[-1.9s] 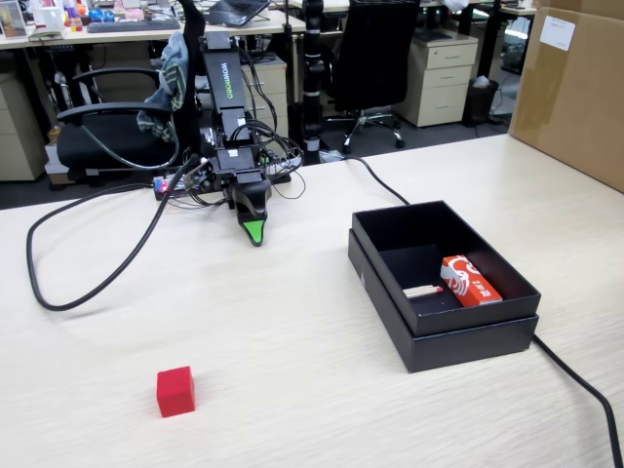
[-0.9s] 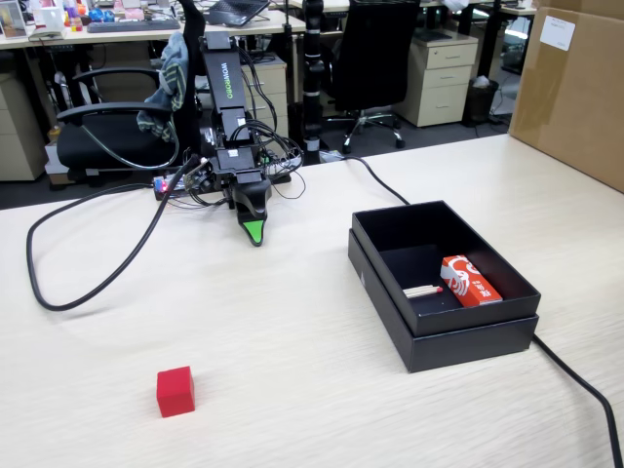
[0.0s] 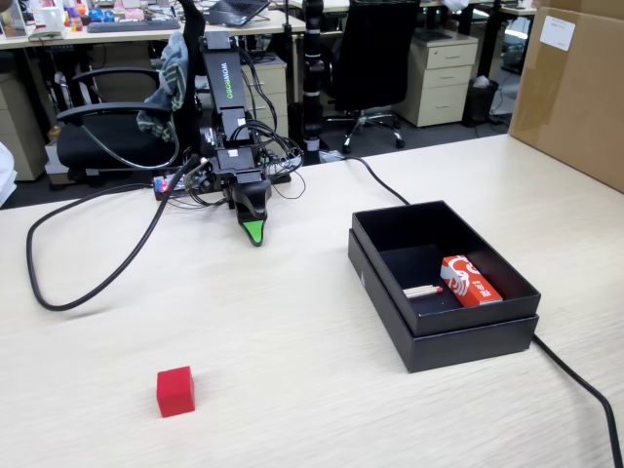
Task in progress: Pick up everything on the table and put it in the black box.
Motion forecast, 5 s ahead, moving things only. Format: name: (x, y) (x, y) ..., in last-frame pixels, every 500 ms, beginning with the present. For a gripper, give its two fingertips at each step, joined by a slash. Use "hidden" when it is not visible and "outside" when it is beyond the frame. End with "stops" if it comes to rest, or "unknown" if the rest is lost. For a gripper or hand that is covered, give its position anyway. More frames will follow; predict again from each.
black gripper with green pad: (257, 244)/(260, 215) (249, 241)/(251, 227) (233, 216)/(230, 207) (202, 295)/(191, 295) (185, 360)/(178, 370) (181, 365)/(174, 378) (180, 370)/(173, 385) (181, 372)/(176, 389) (179, 374)/(173, 392) stops

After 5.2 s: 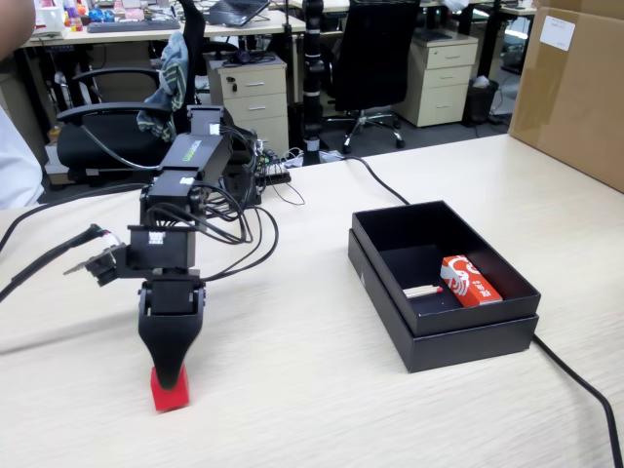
red cube: (170, 387) (169, 380) (253, 250) (406, 218) (420, 247) (413, 260) stops
black gripper with green pad: (173, 374)/(168, 388) (171, 369)/(166, 378) (247, 238)/(253, 241) (393, 211)/(413, 208) (408, 238)/(430, 241) (401, 246)/(429, 251) (364, 222)/(392, 211) (296, 200)/(306, 171) (257, 230)/(261, 212) (258, 244)/(262, 216) (261, 243)/(265, 214)

